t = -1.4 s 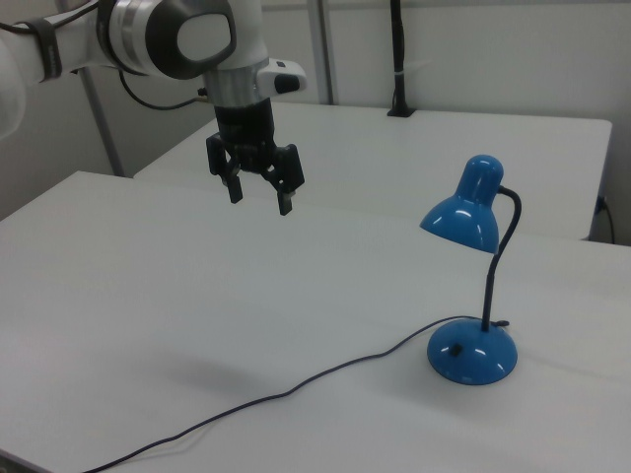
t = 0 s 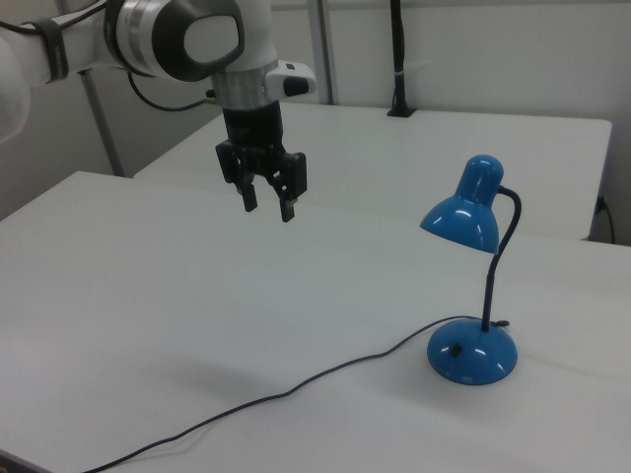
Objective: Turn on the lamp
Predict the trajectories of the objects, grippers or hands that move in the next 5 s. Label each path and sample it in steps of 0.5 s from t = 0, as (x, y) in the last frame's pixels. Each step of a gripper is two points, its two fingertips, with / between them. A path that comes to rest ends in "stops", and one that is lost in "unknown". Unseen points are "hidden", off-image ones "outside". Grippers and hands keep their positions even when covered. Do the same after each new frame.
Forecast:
gripper: (290, 219)/(254, 210) (304, 236)/(303, 235) (353, 281)/(352, 281) (413, 314)/(412, 314) (458, 329)/(458, 329) (461, 340)/(461, 340) (460, 343)/(460, 343) (459, 343)/(459, 343) (461, 341)/(461, 341) (468, 326)/(467, 326) (428, 314)/(428, 313)

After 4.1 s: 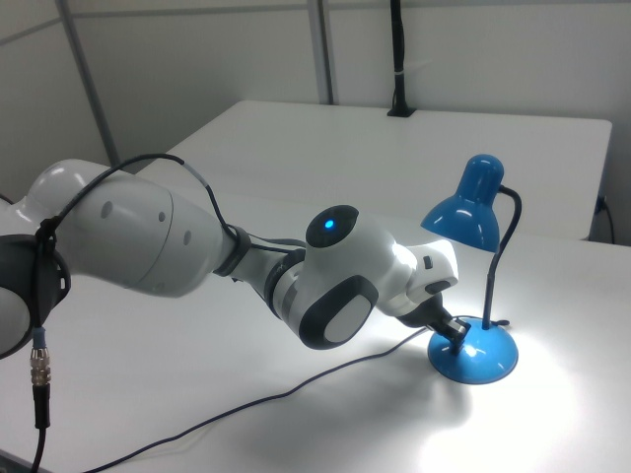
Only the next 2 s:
gripper: (462, 340)/(461, 340) (467, 323)/(467, 323) (422, 312)/(421, 312) (336, 260)/(336, 260) (285, 231)/(266, 223)

